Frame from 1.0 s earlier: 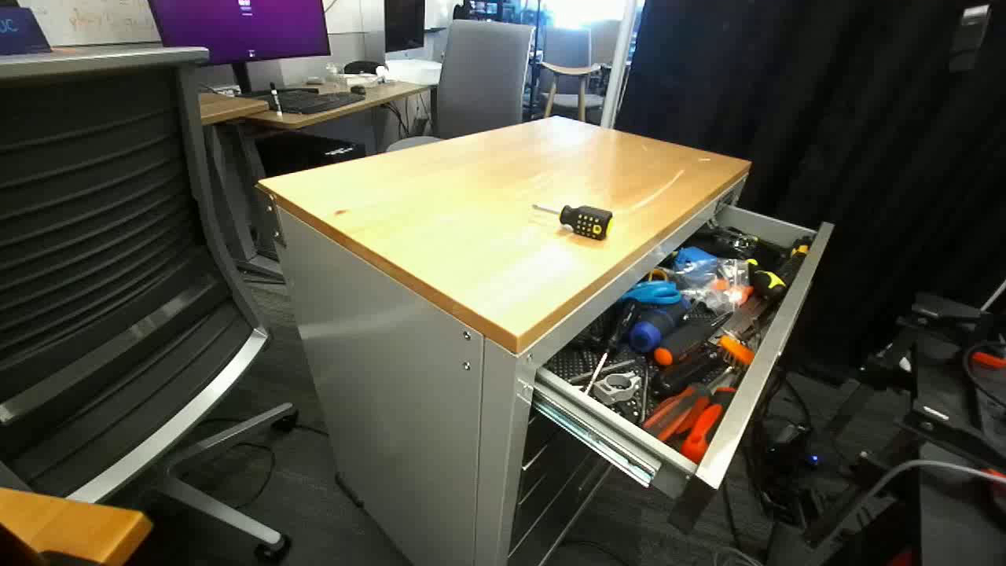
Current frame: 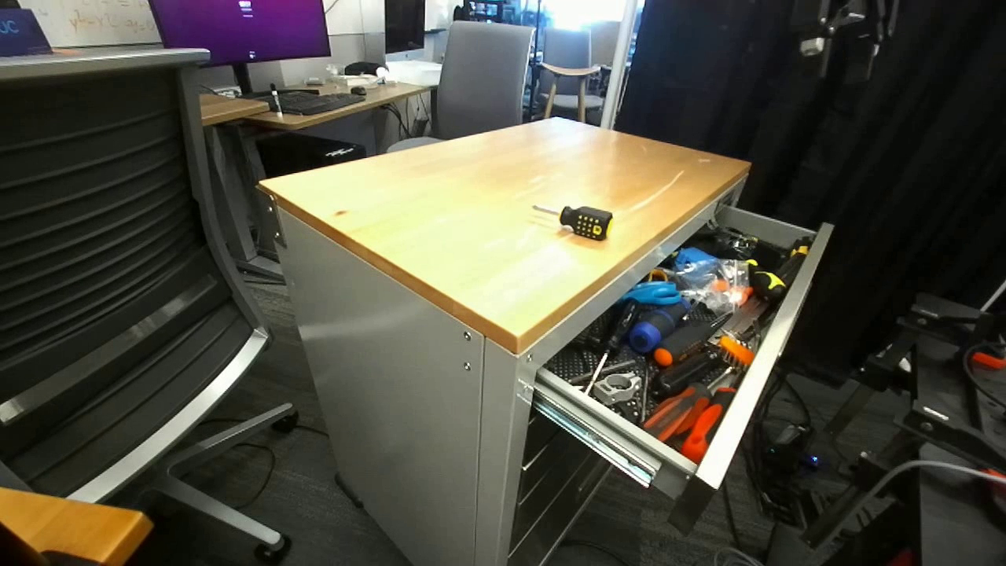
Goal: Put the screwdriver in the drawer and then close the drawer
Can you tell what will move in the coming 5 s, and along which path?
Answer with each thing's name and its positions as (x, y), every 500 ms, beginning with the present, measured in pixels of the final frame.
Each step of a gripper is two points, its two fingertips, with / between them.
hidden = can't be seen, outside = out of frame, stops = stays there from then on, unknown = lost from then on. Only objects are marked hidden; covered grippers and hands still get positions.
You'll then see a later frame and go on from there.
black and yellow stubby screwdriver: (578, 220) (578, 220) (578, 220) (578, 220) (583, 219) (638, 216) (762, 231) (794, 234) (802, 235) (743, 250) (700, 285)
gripper: (856, 82)/(816, 81) (753, 138)/(706, 161) (675, 188)/(639, 220) (624, 210)/(589, 241) (579, 219)/(563, 230) (632, 213)/(618, 223) (766, 235)/(749, 248) (819, 243)/(802, 255) (801, 231)/(784, 241) (720, 240)/(702, 248) (698, 267)/(676, 278)

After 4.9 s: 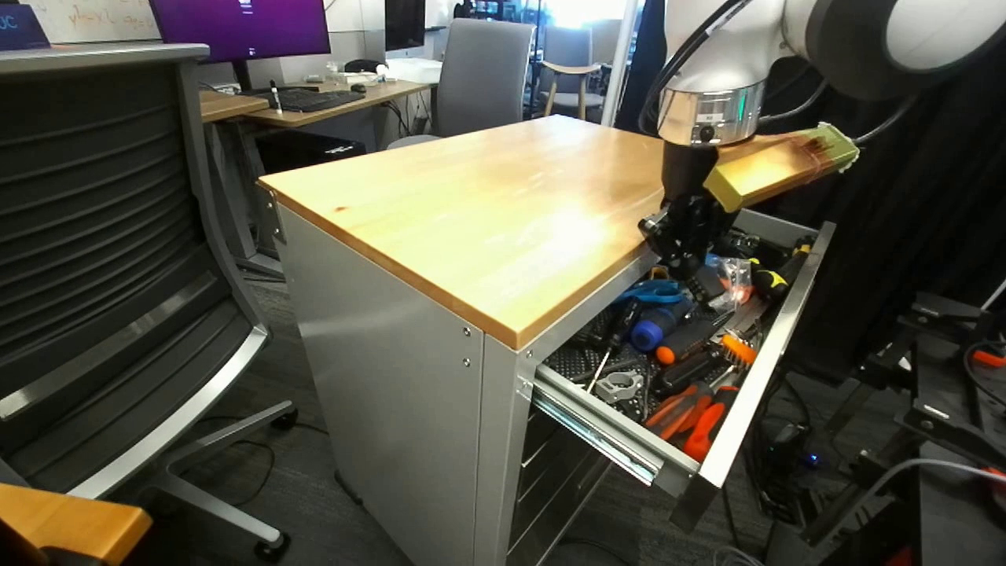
black and yellow stubby screwdriver: (698, 283) (705, 291) (712, 297) (714, 298) (715, 299) hidden hidden hidden hidden hidden hidden
grey metal tool drawer: (685, 343) (688, 344) (690, 346) (692, 347) (693, 347) (676, 341) (653, 332) (630, 323) (620, 318) (613, 315) (605, 311)
gripper: (692, 271)/(676, 278) (726, 237)/(682, 264) (794, 206)/(747, 246) (870, 211)/(842, 259) (871, 258)/(857, 282) (826, 281)/(825, 282) (808, 276)/(806, 278) (754, 263)/(752, 265) (721, 272)/(719, 273) (714, 276)/(711, 277) (706, 267)/(704, 268)

